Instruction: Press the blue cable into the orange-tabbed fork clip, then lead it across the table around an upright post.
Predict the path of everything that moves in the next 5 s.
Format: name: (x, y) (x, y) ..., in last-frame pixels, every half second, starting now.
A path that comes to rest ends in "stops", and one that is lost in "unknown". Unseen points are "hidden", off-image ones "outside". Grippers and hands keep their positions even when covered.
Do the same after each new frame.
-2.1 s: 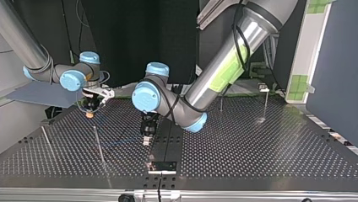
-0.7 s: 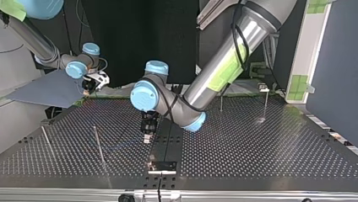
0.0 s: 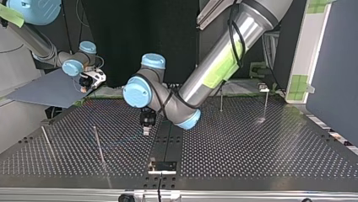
thin blue cable: (133, 134) (131, 131) (129, 129) (119, 123) (117, 120) (121, 118) (121, 114) (123, 113) (124, 112) stops
robot's left gripper: (148, 129) (142, 124) (138, 123) (117, 125) (115, 121) (122, 120) (123, 115) (118, 113) (120, 116) (123, 112) (133, 106)

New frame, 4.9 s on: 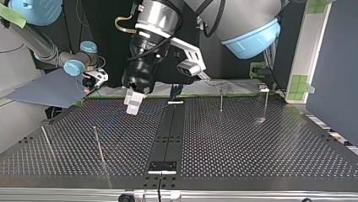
robot's left gripper: (131, 108) (138, 98) (146, 90) (161, 78) (177, 66) (187, 59) (197, 55) (201, 51) stops

